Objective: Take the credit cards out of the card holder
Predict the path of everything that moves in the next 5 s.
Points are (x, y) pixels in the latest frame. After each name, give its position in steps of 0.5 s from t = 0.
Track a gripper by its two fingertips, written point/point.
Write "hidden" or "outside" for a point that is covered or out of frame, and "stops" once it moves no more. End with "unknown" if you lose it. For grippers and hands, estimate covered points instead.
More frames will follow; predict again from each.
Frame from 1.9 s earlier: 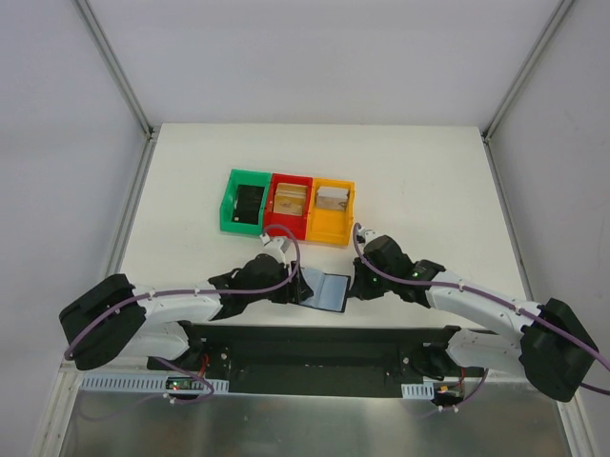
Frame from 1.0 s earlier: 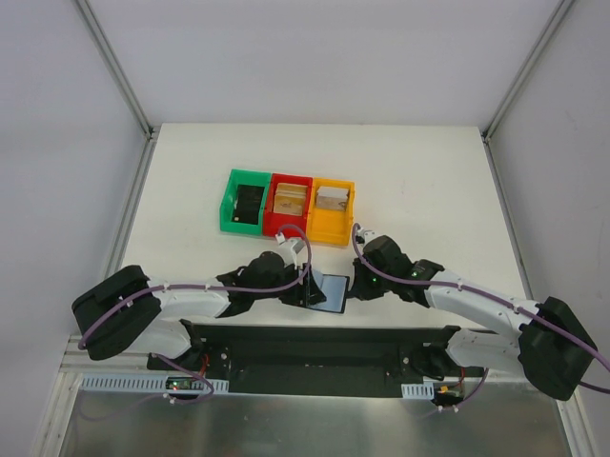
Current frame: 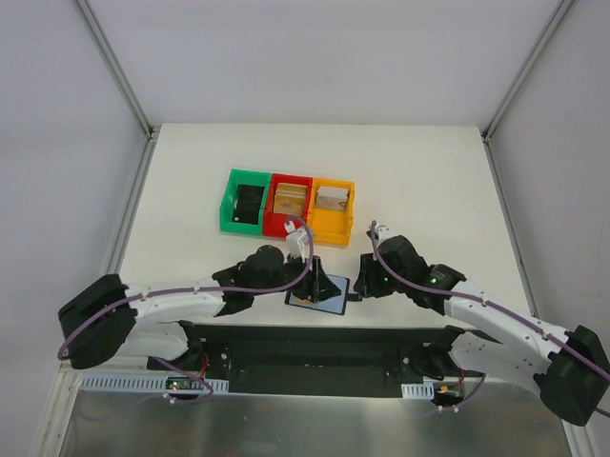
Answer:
robot's left gripper: (328, 284)/(340, 290) (285, 283)/(299, 283) (286, 290)/(300, 289) (291, 292)/(302, 291) (286, 283)/(299, 283) (302, 290)/(308, 290) (301, 292)/(304, 292) stops
robot's right gripper: (355, 288)/(363, 286) (337, 299)/(343, 298) (336, 301)/(345, 299) (344, 295)/(354, 294) (346, 285)/(357, 282) (322, 283)/(332, 280) (316, 282)/(327, 281) (316, 284)/(327, 283) (315, 285)/(325, 285) stops

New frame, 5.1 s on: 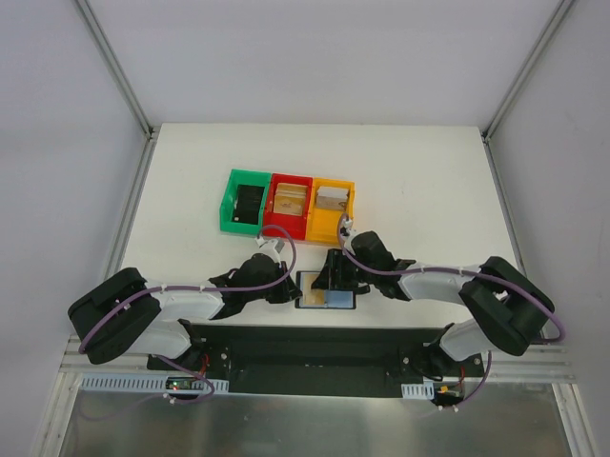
robot's right gripper: (312, 286)/(322, 286) (312, 286)/(321, 287) (311, 286)/(318, 288) (309, 287)/(315, 289) (314, 290)/(317, 291) (317, 290)/(319, 290) (320, 289)/(322, 289) (321, 289)/(322, 289) stops

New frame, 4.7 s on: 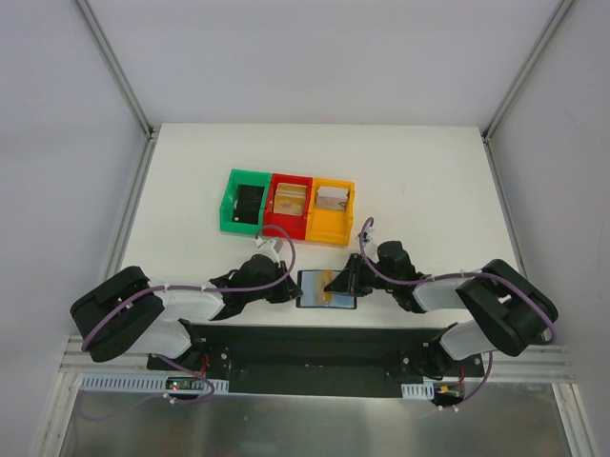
gold credit card: (324, 288) (325, 287) (327, 286) (329, 284) (336, 279) (344, 273) (337, 296) (331, 309) (329, 309) (328, 308) (328, 303)
robot's left gripper: (302, 291)/(302, 291) (302, 290)/(302, 290) (301, 291)/(301, 290) (300, 291)/(300, 291) (296, 287)/(308, 286) (291, 256)/(300, 259) (306, 267)/(313, 283) (315, 296)/(315, 306) (317, 305)/(317, 307) (314, 302)/(314, 303) (314, 295)/(314, 295)
robot's right gripper: (324, 288)/(325, 288) (326, 289)/(326, 289) (329, 289)/(329, 289) (331, 288)/(331, 288) (340, 280)/(340, 280) (352, 264)/(352, 264) (341, 302)/(341, 302) (335, 312)/(335, 312) (334, 313)/(334, 313) (333, 304)/(335, 299) (328, 295)/(330, 292)

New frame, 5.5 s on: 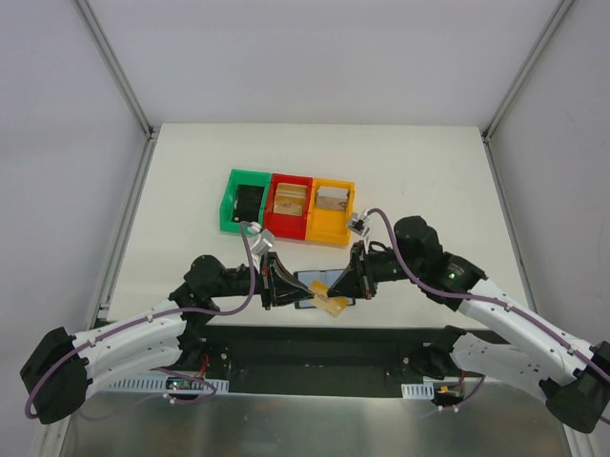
gold credit card: (328, 298) (326, 246) (314, 214) (295, 204) (289, 199) (289, 200) hidden hidden (289, 201) stops
robot's left gripper: (313, 292)/(313, 292) (291, 268)/(297, 284) (259, 259)/(270, 269) (254, 265)/(266, 272) (248, 263)/(262, 270) stops
robot's right gripper: (328, 293)/(328, 293) (335, 254)/(335, 254) (308, 201)/(308, 201) (292, 196)/(292, 196) (285, 197)/(285, 197) (286, 205)/(286, 205) (287, 209)/(287, 209) (286, 208)/(286, 208) (286, 206)/(286, 206) (288, 203)/(288, 202) (287, 200)/(288, 196)

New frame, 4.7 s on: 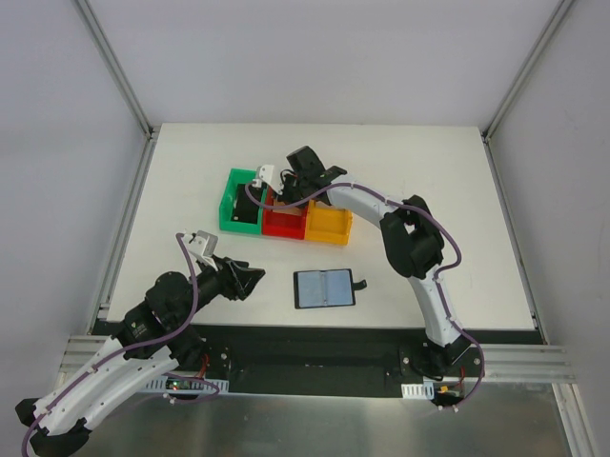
robot's left gripper: (249, 262)/(263, 268) (249, 262)/(263, 269) (253, 263)/(267, 269) (268, 271)/(282, 274) (292, 293)/(304, 294) (299, 288)/(310, 288) (301, 288)/(313, 287) stops
robot's right gripper: (288, 203)/(288, 200) (288, 193)/(289, 189) (311, 183)/(314, 177) (331, 255)/(350, 238) (340, 282)/(353, 278) (349, 281)/(367, 277) (358, 286)/(372, 283) (362, 288)/(364, 287) (359, 288)/(359, 288) stops

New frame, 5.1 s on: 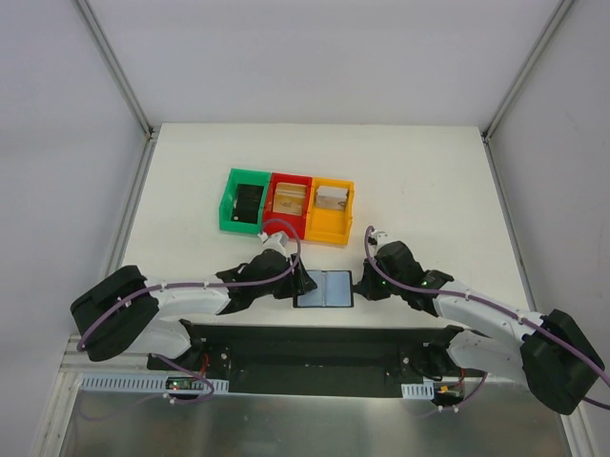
robot's left gripper: (302, 287)/(316, 285) (309, 288)/(323, 286) (312, 284)/(326, 283) (293, 277)/(308, 276) (295, 276)/(309, 276) (309, 282)/(312, 282) (307, 284)/(308, 284) (301, 285)/(302, 285) stops
robot's right gripper: (358, 290)/(358, 290) (358, 290)/(358, 290) (358, 290)/(358, 290) (361, 291)/(362, 291) (351, 276)/(364, 272) (331, 287)/(339, 285) (323, 286)/(332, 285) (318, 285)/(327, 285) stops

